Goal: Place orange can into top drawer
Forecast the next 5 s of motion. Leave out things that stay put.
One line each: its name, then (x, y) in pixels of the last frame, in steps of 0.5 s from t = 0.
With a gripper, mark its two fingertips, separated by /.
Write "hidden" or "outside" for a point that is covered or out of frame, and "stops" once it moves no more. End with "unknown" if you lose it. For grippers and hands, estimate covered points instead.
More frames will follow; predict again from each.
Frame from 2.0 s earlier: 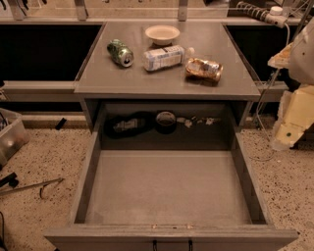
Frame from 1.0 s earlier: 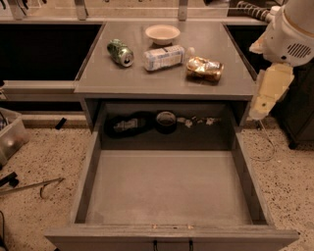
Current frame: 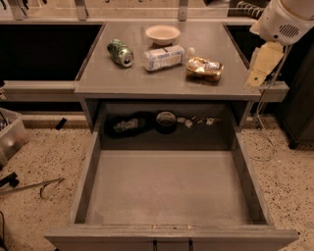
orange can: (204, 69) (204, 69) (204, 69) (204, 69) (204, 69) (204, 69) (204, 69) (204, 69) (204, 69) (210, 70) (228, 72)
robot gripper: (250, 89)/(251, 30) (238, 79)/(242, 25) (219, 76)/(225, 28) (203, 78)/(210, 34) (195, 81)/(202, 39) (196, 83)/(203, 44) (198, 86)/(205, 51) (198, 84)/(204, 55) (197, 82)/(203, 59) (203, 82)/(208, 61) (221, 85)/(226, 61)

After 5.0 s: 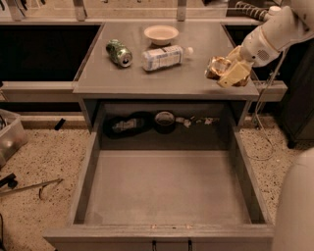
orange can: (228, 72) (226, 80) (219, 82) (216, 90) (198, 111) (174, 140) (165, 151) (169, 168) (170, 177) (171, 180) (171, 180)
robot gripper: (221, 85)/(226, 61) (220, 94)/(223, 70) (214, 96)/(216, 72) (207, 104)/(213, 78) (190, 126)/(197, 99) (167, 153)/(173, 128) (157, 164)/(163, 140) (160, 181)/(168, 157) (161, 190)/(170, 166) (162, 193)/(171, 170) (162, 193)/(171, 170)

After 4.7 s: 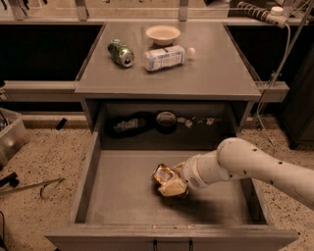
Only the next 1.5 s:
robot gripper: (162, 193)/(171, 170) (162, 193)/(171, 170) (161, 198)/(176, 165) (161, 204)/(180, 161)

